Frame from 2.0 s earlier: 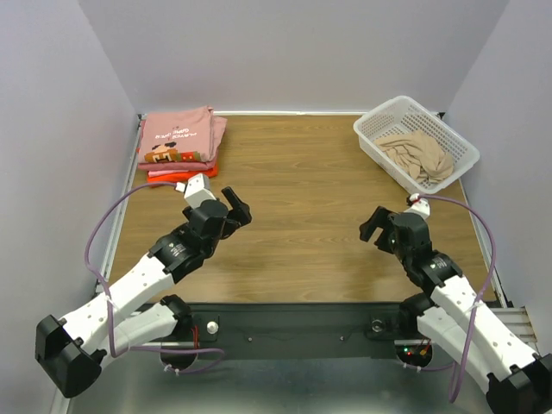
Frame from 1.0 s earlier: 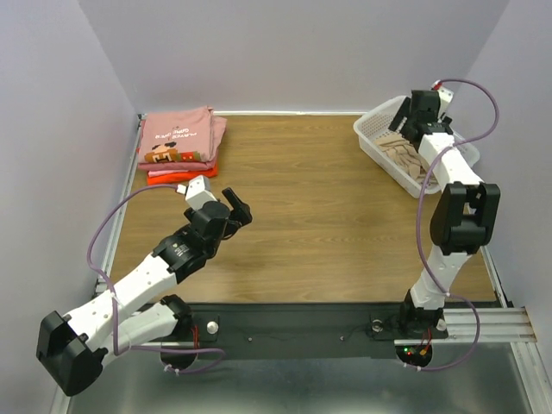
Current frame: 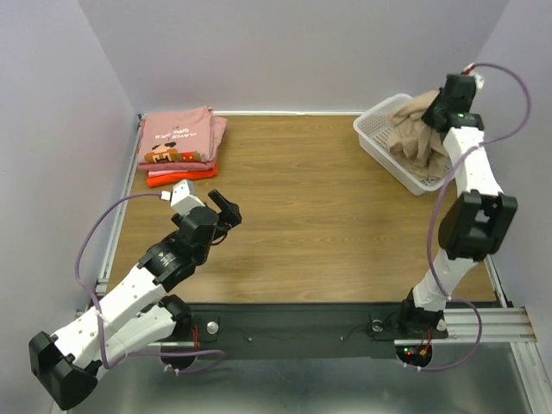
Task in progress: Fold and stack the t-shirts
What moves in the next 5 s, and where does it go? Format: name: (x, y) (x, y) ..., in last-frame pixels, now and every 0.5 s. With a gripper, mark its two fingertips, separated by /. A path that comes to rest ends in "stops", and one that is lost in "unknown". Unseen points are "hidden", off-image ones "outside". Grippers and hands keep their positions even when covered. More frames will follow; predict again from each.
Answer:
beige t-shirt: (420, 135) (323, 93) (302, 200) (302, 200) (302, 200) (302, 200) (300, 202) (296, 206) (295, 207) (270, 224) (260, 230)
robot's left gripper: (212, 220)/(237, 205) (212, 222)/(236, 207) (206, 230)/(229, 213) (219, 250)/(242, 236) (240, 240)/(251, 234) (248, 238)/(248, 238) (244, 232)/(244, 232) (240, 234)/(240, 234) (238, 231)/(238, 231) (223, 199)/(223, 199) (224, 224)/(224, 224)
robot's right gripper: (430, 115)/(431, 116) (341, 82)/(343, 82) (363, 170)/(390, 179) (355, 221)/(381, 230) (355, 230)/(380, 240) (355, 233)/(381, 243) (345, 237)/(371, 243) (350, 233)/(365, 238) (359, 221)/(359, 221) (371, 171)/(373, 171) (309, 243)/(330, 245)

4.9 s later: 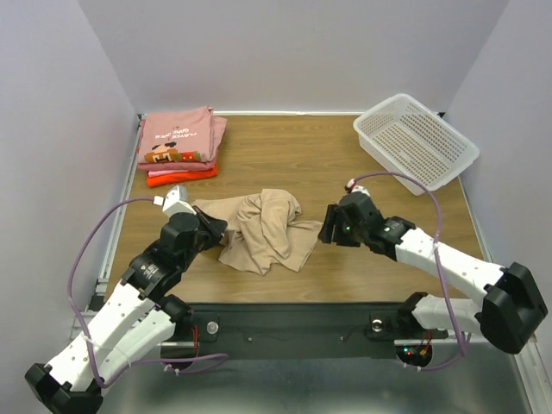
beige t-shirt: (261, 230) (254, 229) (253, 229) (254, 228) (272, 188) (290, 155) (296, 163) (291, 200) (287, 236) (286, 230) (284, 148)
robot's left gripper: (225, 221)/(225, 221) (220, 227)/(220, 227) (220, 227)/(220, 227) (213, 221)/(213, 221) (198, 161)/(198, 161) (164, 120)/(164, 120) (113, 136)/(113, 136) (155, 129)/(155, 129) (203, 187)/(203, 187) (205, 170)/(205, 170) (146, 109)/(146, 109)
robot's right gripper: (319, 235)/(337, 237) (288, 260)/(307, 261) (296, 264)/(300, 264) (316, 234)/(316, 234) (379, 130)/(379, 130) (415, 72)/(415, 72) (550, 82)/(550, 82) (419, 87)/(419, 87) (345, 152)/(345, 152) (349, 142)/(349, 142) (427, 75)/(427, 75)

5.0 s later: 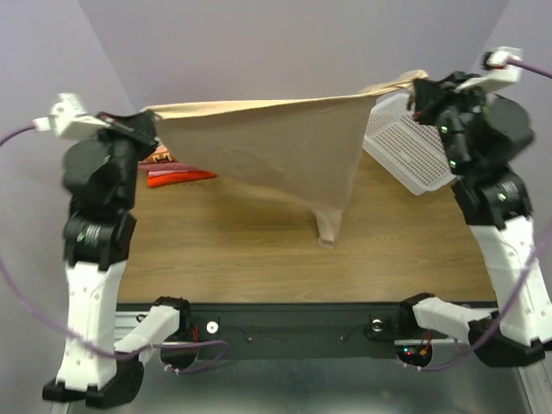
beige t-shirt: (285, 146) (280, 178) (278, 237) (280, 239) (281, 236) (279, 243) (278, 249) stops
robot's left gripper: (151, 111)/(151, 111) (91, 137)/(91, 137) (108, 124)/(108, 124) (193, 161)/(193, 161) (199, 162)/(199, 162) (198, 173)/(198, 173) (195, 179)/(195, 179) (188, 184)/(188, 184) (178, 205)/(190, 194) (184, 190)/(202, 172) (201, 206)/(220, 191)
robot's right gripper: (420, 77)/(420, 77) (501, 104)/(501, 104) (463, 104)/(463, 104) (348, 152)/(348, 152) (342, 147)/(342, 147) (351, 170)/(351, 170) (342, 199)/(342, 199) (340, 221)/(340, 221) (330, 238)/(337, 237) (336, 218)/(356, 220) (355, 219)/(363, 223)

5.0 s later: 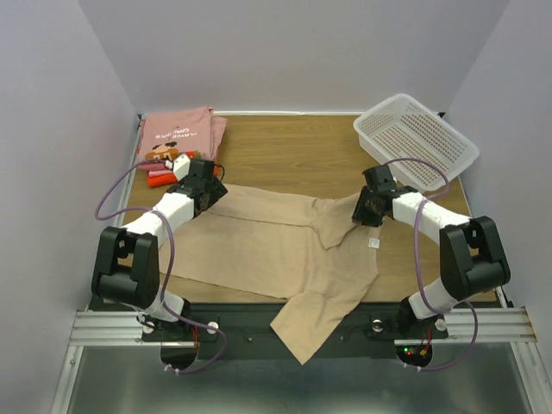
beige t-shirt: (276, 252) (276, 252) (277, 252) (277, 252) (277, 252) (283, 242) (292, 229) (297, 226) stops
robot's left gripper: (201, 206)/(220, 191) (202, 204)/(220, 189) (202, 205)/(220, 191) (201, 206)/(219, 192) (201, 198)/(221, 185) (203, 206)/(221, 193) (208, 207)/(226, 194) (203, 207)/(222, 192) (197, 257)/(215, 240) (219, 279)/(239, 263) (218, 288)/(235, 269)
robot's right gripper: (355, 219)/(363, 223) (358, 218)/(358, 218) (362, 224)/(362, 224) (355, 231)/(372, 239) (345, 213)/(371, 224) (346, 198)/(370, 207) (345, 177)/(370, 174) (343, 163)/(367, 160) (349, 212)/(373, 219) (359, 228)/(385, 236) (358, 232)/(384, 240)

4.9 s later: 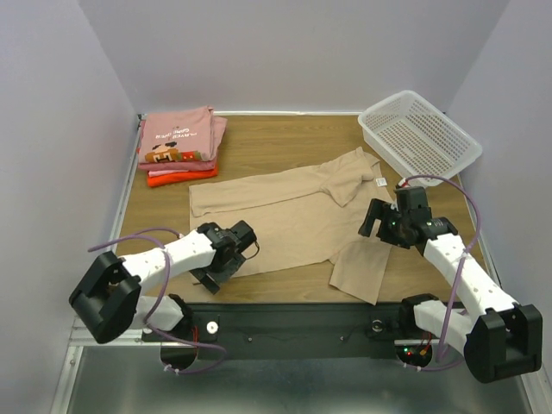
beige t-shirt: (300, 223) (300, 223) (299, 226) (299, 226) (299, 226) (299, 225) (293, 220) (289, 214) (288, 208) (288, 205) (288, 203)
robot's left gripper: (217, 289)/(235, 269) (221, 287)/(236, 268) (229, 276)/(230, 274) (230, 275)/(230, 275) (230, 275)/(230, 274) (230, 275)/(230, 274) (230, 273)/(230, 273) (230, 258)/(231, 258) (228, 243)/(228, 242) (222, 231)/(223, 231) (220, 220)/(220, 220)
robot's right gripper: (358, 232)/(384, 240) (357, 231)/(383, 240) (357, 245)/(384, 254) (342, 282)/(373, 286) (348, 286)/(374, 292) (355, 290)/(359, 291) (352, 256)/(352, 256) (354, 217)/(354, 217) (349, 194)/(349, 194) (351, 180)/(351, 180) (351, 176)/(351, 176)

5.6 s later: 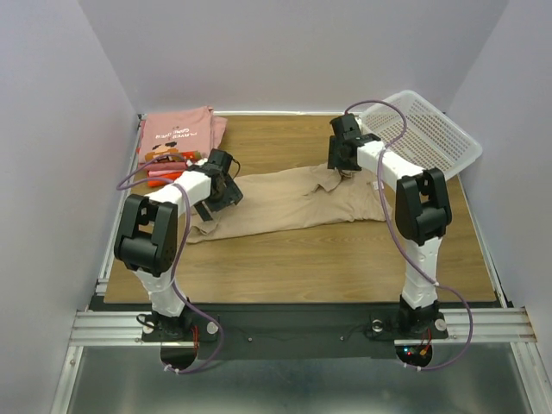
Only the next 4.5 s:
beige t-shirt: (288, 202) (288, 202) (288, 202) (288, 201) (289, 199) (294, 202) (299, 205) stops
robot's left gripper: (212, 218)/(235, 203) (202, 216)/(226, 198) (206, 224)/(228, 207) (202, 220)/(223, 203) (201, 221)/(222, 204) (214, 213)/(237, 198) (240, 229)/(263, 216) (327, 269)/(348, 254) (317, 275)/(345, 264) (262, 284)/(289, 271)
robot's right gripper: (334, 167)/(352, 168) (335, 167)/(363, 170) (316, 189)/(341, 192) (306, 171)/(329, 174) (305, 152)/(329, 153) (321, 186)/(346, 186) (298, 159)/(319, 156) (277, 143)/(294, 140) (277, 139)/(294, 138) (317, 148)/(341, 150)

